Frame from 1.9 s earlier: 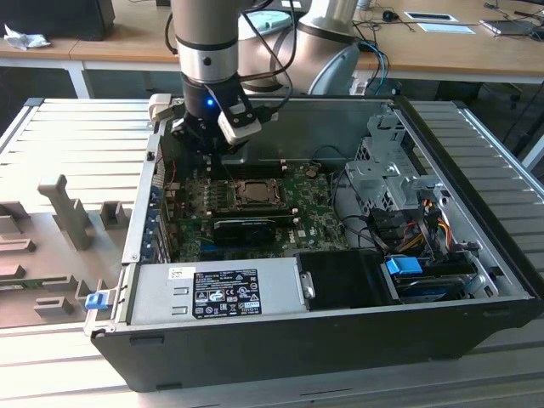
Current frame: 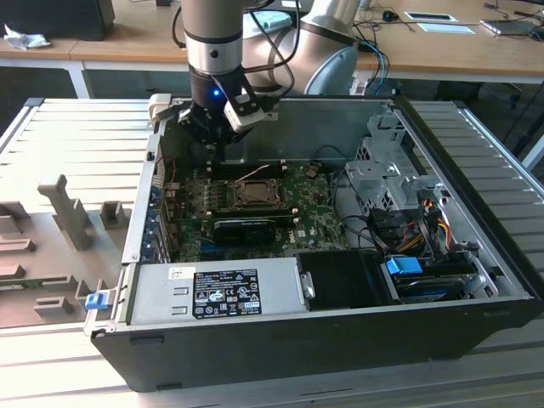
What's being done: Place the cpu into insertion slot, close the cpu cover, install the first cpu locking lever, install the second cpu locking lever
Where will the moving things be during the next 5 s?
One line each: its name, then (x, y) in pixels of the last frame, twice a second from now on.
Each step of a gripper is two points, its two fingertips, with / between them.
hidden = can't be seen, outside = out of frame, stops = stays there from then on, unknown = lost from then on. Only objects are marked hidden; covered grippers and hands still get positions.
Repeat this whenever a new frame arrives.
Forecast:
gripper: (221, 166)/(220, 166) (222, 166)/(221, 166) (225, 166)/(225, 166) (235, 167)/(235, 167) (236, 169)/(236, 169) (237, 170)/(237, 170) (247, 174)/(247, 174) (251, 173)/(251, 173) (255, 173)/(254, 173) (259, 173)/(259, 173) (261, 174)/(261, 174)

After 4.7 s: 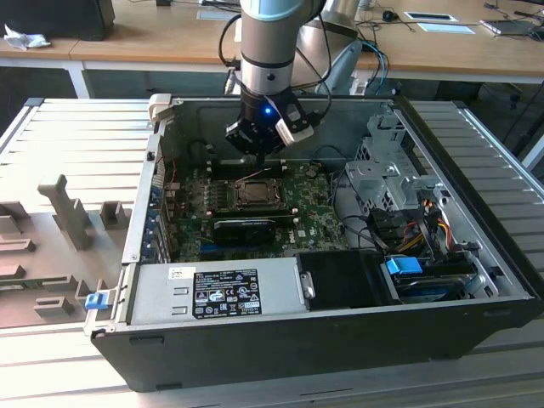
gripper: (260, 173)/(260, 173) (261, 175)/(261, 175) (261, 176)/(261, 176) (262, 176)/(262, 176) (263, 177)/(262, 177) (263, 178)/(263, 178) (265, 179)/(265, 179) (266, 181)/(265, 181) stops

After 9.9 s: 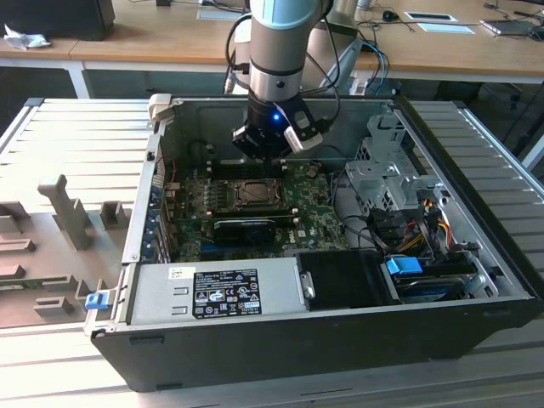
gripper: (267, 177)/(267, 177) (267, 178)/(267, 178) (268, 178)/(267, 178) (268, 176)/(268, 176) (269, 181)/(269, 181) (269, 180)/(269, 180) (270, 181)/(270, 181) (271, 181)/(270, 181) (271, 184)/(271, 184) stops

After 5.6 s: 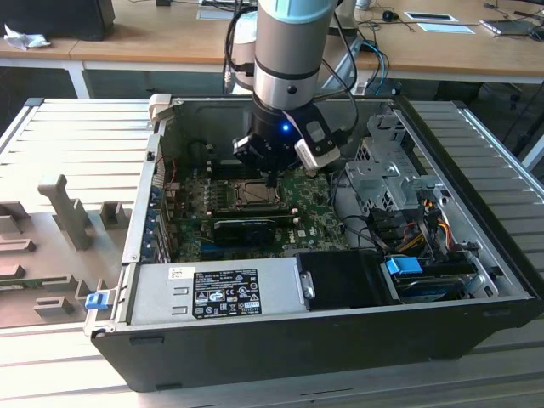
gripper: (273, 192)/(273, 192) (272, 197)/(271, 197) (269, 200)/(269, 200) (269, 202)/(269, 202) (264, 204)/(263, 204) (260, 204)/(260, 204) (253, 205)/(253, 205) (246, 211)/(246, 211) (246, 215)/(246, 215) (240, 214)/(240, 214) (239, 215)/(238, 215)

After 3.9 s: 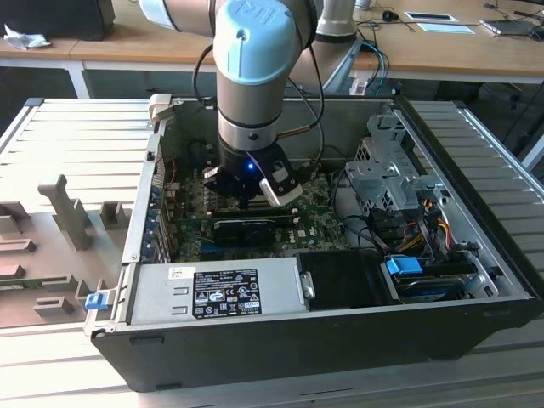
gripper: (246, 214)/(246, 214) (241, 214)/(241, 214) (239, 215)/(239, 215) (238, 215)/(238, 215) (238, 214)/(238, 214) (237, 215)/(237, 215) (235, 214)/(235, 214) (235, 211)/(235, 211) (235, 207)/(235, 207) (235, 204)/(234, 204) (235, 200)/(234, 200)

